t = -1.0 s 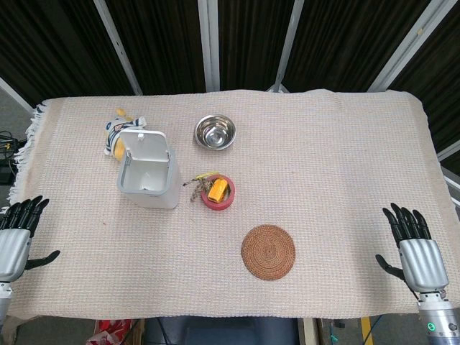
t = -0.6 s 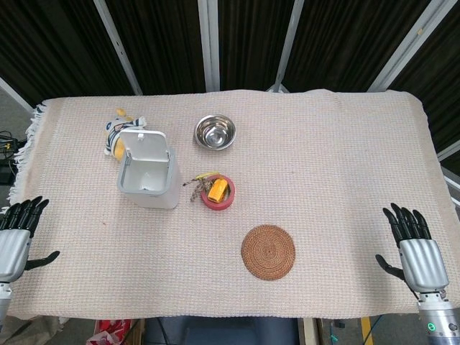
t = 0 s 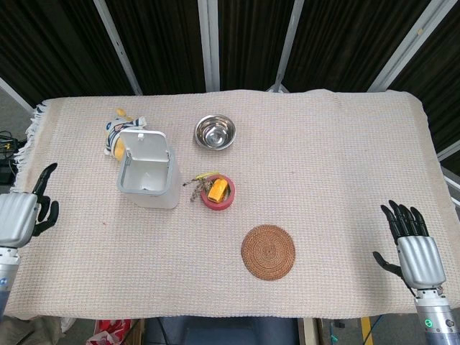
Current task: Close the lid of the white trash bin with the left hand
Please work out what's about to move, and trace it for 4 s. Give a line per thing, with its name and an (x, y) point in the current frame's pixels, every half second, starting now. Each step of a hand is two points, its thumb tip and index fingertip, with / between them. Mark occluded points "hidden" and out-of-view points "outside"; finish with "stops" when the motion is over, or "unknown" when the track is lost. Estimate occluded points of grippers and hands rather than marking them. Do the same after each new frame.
white trash bin lid: (144, 145) (144, 145) (144, 145) (148, 148) (151, 154) (148, 163) (148, 169) stops
left robot hand: (56, 202)/(56, 165) (87, 160)/(93, 124) (124, 144)/(134, 113) (138, 154)/(149, 131) (137, 164)/(151, 146) (133, 175)/(146, 165) (135, 184)/(148, 174) (137, 188)/(151, 178) (136, 189)/(150, 178)

